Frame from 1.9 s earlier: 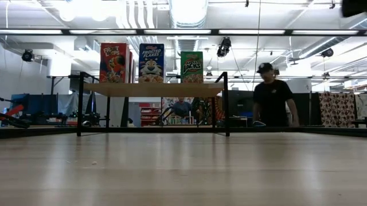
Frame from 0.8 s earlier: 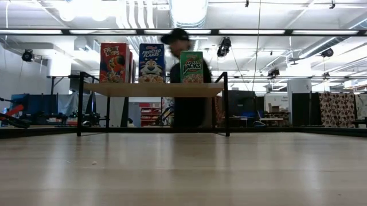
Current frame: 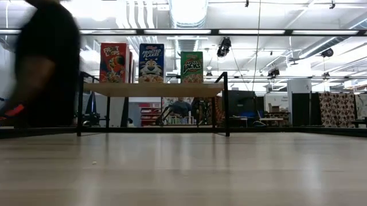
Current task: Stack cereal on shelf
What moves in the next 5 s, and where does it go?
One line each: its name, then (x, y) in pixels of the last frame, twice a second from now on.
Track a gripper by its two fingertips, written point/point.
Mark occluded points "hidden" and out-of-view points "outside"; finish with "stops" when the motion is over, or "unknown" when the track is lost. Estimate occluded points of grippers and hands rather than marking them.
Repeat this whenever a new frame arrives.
green Apple Jacks cereal box: hidden hidden (353, 35) (229, 17) (200, 10) (198, 32) (195, 49) (195, 55) (197, 58) (198, 61) (198, 63)
robot's right gripper: outside outside outside outside/(239, 5) outside/(209, 1) (202, 19)/(201, 21) (197, 35)/(197, 37) (196, 41)/(196, 42) (197, 43)/(196, 44) (196, 46)/(195, 47) (193, 38)/(193, 40)

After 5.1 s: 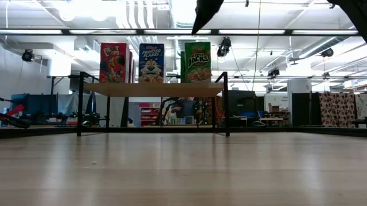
robot's left gripper: outside outside outside outside outside outside outside (98, 7)/outside (86, 17)/(81, 5) (80, 22)/(74, 10) (81, 27)/(75, 16)
robot's right gripper: (193, 36)/(193, 37) (205, 22)/(205, 23) (212, 45)/(212, 45) (212, 58)/(212, 58) (208, 57)/(208, 57) (206, 58)/(206, 58) (207, 46)/(207, 46) (218, 30)/(218, 30) (240, 37)/(240, 37) (257, 41)/(257, 42) (270, 44)/(270, 44)

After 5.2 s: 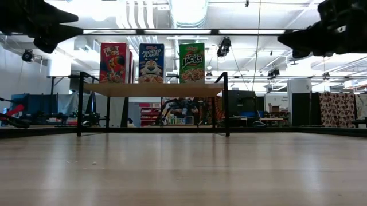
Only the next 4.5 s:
robot's left gripper: (81, 28)/(76, 17) (82, 36)/(77, 25) stops
robot's right gripper: (276, 41)/(276, 41) (290, 29)/(289, 29) (292, 26)/(292, 26) (289, 40)/(289, 41) (289, 56)/(289, 56) stops

